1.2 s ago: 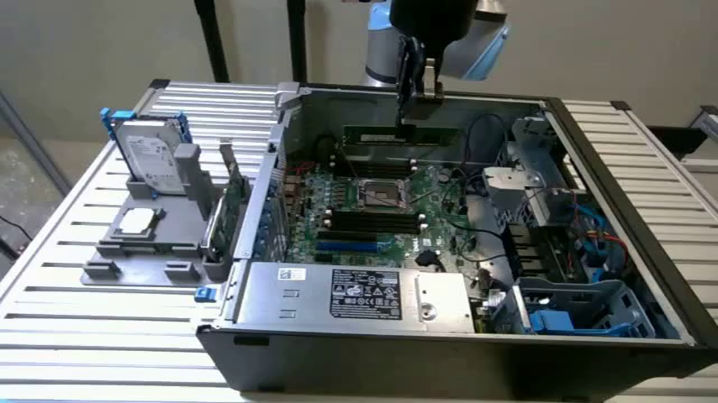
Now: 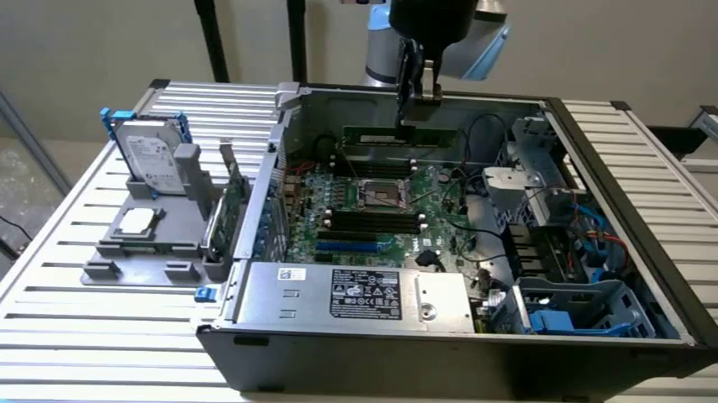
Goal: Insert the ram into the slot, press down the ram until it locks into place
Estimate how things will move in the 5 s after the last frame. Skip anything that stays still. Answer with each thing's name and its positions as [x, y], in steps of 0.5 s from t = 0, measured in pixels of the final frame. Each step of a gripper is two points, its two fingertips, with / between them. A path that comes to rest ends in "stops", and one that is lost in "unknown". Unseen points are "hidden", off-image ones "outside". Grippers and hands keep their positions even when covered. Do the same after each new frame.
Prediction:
green RAM stick: [399, 138] [396, 143] [393, 148] [390, 152] [389, 158] [388, 163] [387, 169] [386, 174] [385, 179] [384, 184] [383, 189]
gripper: [403, 132]/[403, 134] [401, 138]/[401, 139] [396, 143]/[396, 145] [394, 149]/[394, 151] [393, 154]/[393, 156] [392, 160]/[392, 161] [391, 165]/[391, 167] [390, 170]/[390, 172] [389, 175]/[389, 176] [388, 179]/[388, 181] [387, 184]/[388, 186]

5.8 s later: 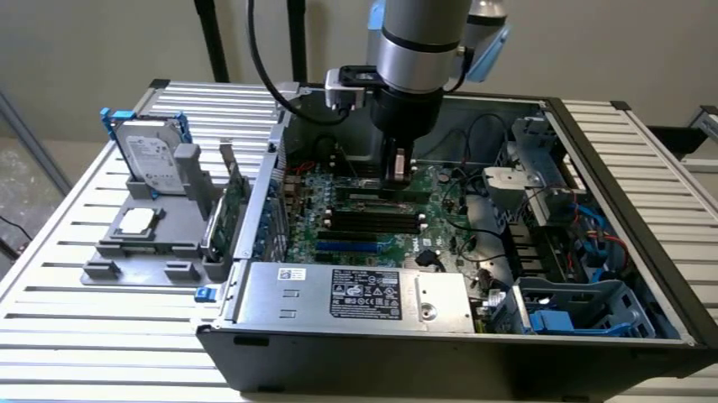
green RAM stick: [383, 197] [382, 201] [381, 205] [380, 209] [379, 212] stops
gripper: [386, 191]/[386, 193] [385, 195]/[385, 197] [384, 199]/[384, 201] [384, 203]/[384, 205] [382, 207]/[382, 208] stops

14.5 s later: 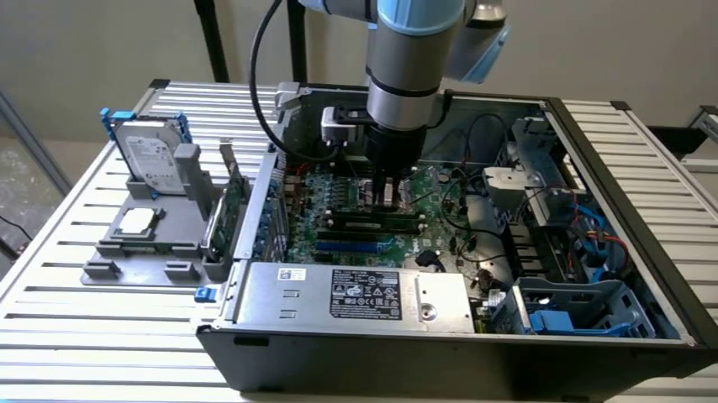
gripper: [378, 216]/[378, 216] [380, 209]/[380, 209] [383, 199]/[383, 199] stops

